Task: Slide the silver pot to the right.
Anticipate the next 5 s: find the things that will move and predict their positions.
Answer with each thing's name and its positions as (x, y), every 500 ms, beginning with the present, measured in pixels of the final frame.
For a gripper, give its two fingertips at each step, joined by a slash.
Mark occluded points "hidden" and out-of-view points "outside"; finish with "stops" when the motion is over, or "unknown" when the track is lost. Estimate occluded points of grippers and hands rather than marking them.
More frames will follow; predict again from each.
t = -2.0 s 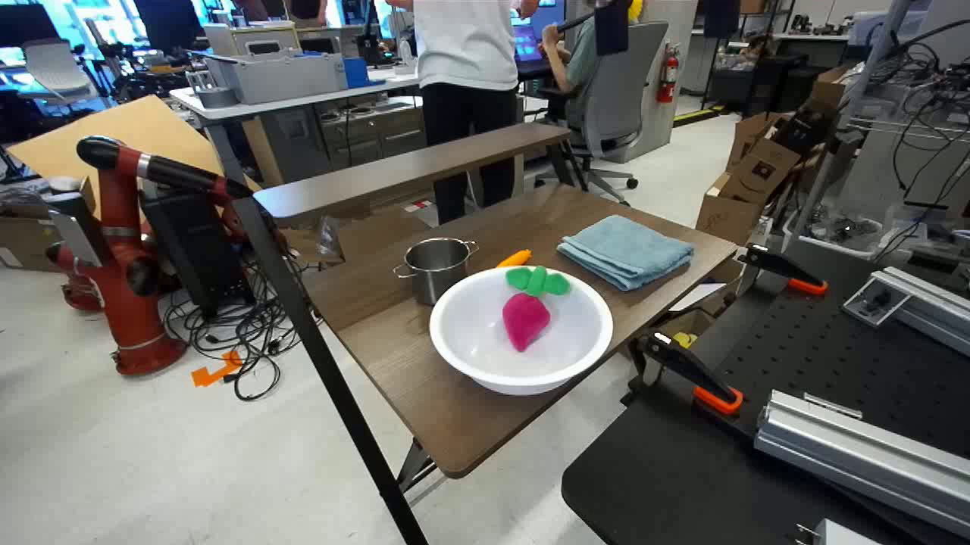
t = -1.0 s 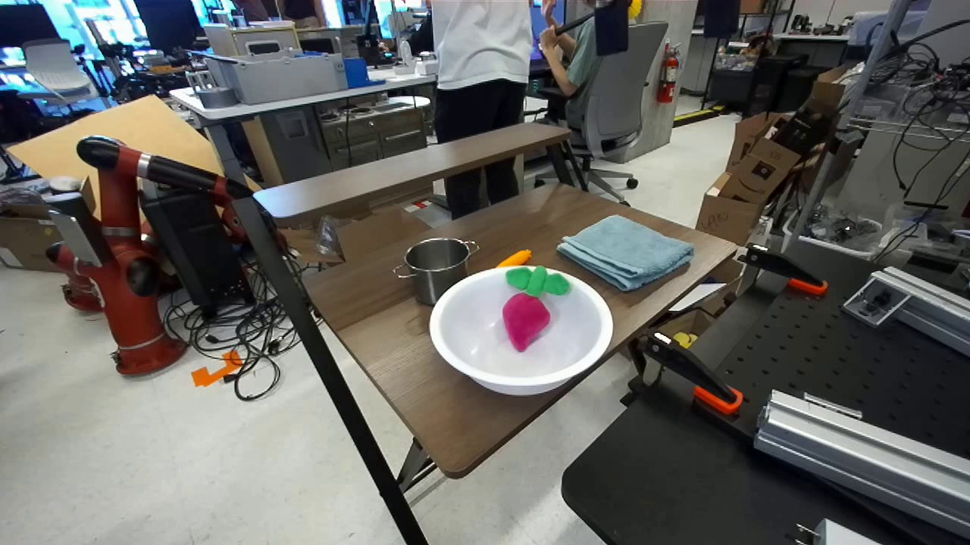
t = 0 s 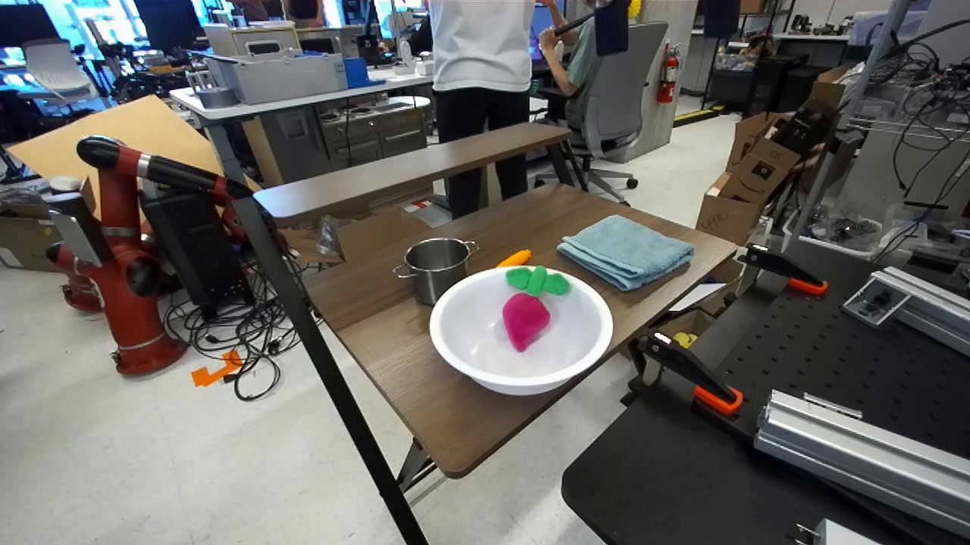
gripper: (719, 32)/(621, 50) (719, 32)/(621, 50) (719, 32)/(621, 50) (710, 38)/(612, 55) (587, 99)/(487, 100) (486, 150)/(401, 134) (480, 154)/(398, 137) (471, 175)/(400, 156) (454, 218)/(391, 201) (443, 250)/(388, 233) (437, 276)/(387, 259)

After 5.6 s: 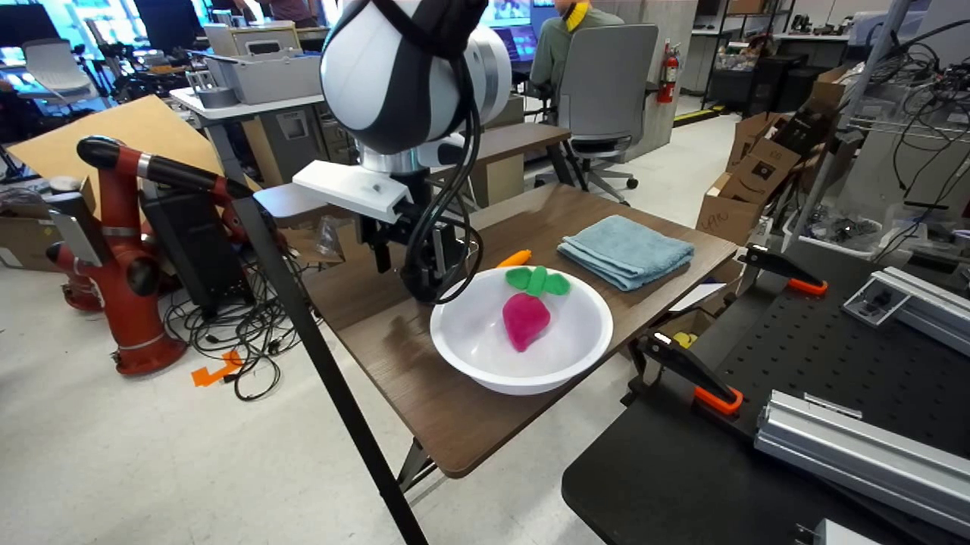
silver pot: (436, 269) (449, 263) (462, 256) (477, 249) (499, 238) (522, 227) (549, 217) (577, 208) (584, 205) stops
gripper: (435, 288)/(387, 271) (444, 278)/(399, 260) (463, 272)/(421, 255) (481, 264)/(442, 247) (505, 254)/(470, 237) (523, 237)/(491, 220) (551, 229)/(521, 212) (578, 224)/(549, 208) (592, 207)/(565, 190) (584, 203)/(556, 185) (584, 178)/(554, 159)

